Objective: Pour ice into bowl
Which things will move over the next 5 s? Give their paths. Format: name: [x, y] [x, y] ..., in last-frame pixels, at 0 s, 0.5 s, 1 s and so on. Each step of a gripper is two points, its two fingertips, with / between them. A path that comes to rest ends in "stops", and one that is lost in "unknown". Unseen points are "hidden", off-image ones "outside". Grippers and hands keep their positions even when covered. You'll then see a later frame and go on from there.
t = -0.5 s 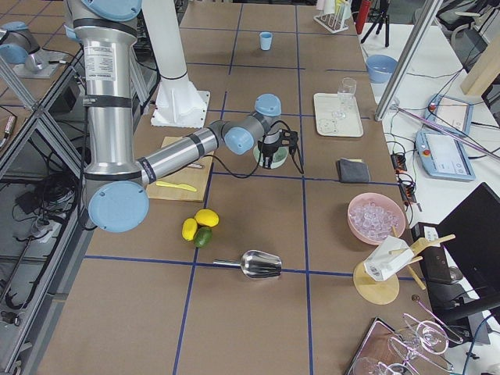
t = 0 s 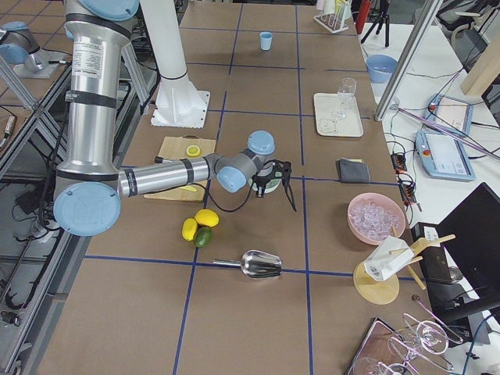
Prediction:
light green bowl: [265, 179] [263, 182] [261, 185] [259, 188] [259, 188] [259, 188] [259, 188] [259, 188] [259, 188] hidden hidden
robot's left gripper: outside/[272, 0] outside/[272, 0] outside/[272, 0] outside outside outside/[273, 2] outside outside stops
robot's right gripper: [262, 192]/[261, 193] [257, 198]/[257, 199] [256, 200]/[256, 201] [256, 197]/[255, 201] [259, 187]/[256, 205] [267, 196]/[263, 219] [267, 226]/[266, 251] [264, 231]/[265, 257] [262, 226]/[263, 252] [262, 218]/[263, 244] [265, 211]/[266, 236]

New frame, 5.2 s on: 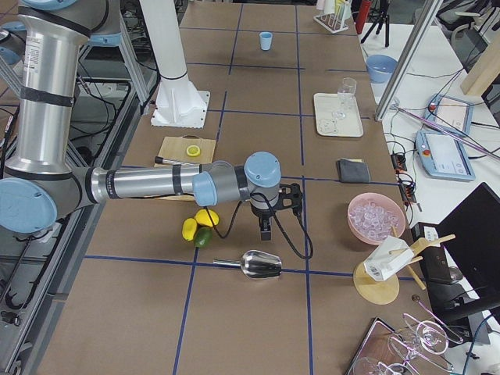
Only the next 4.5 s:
robot's right gripper: [264, 209]/[266, 234] [263, 210]/[264, 235] [258, 214]/[259, 239] [255, 217]/[257, 242] [252, 220]/[257, 245] [254, 219]/[259, 244] [254, 218]/[259, 243] [255, 216]/[259, 241] stops

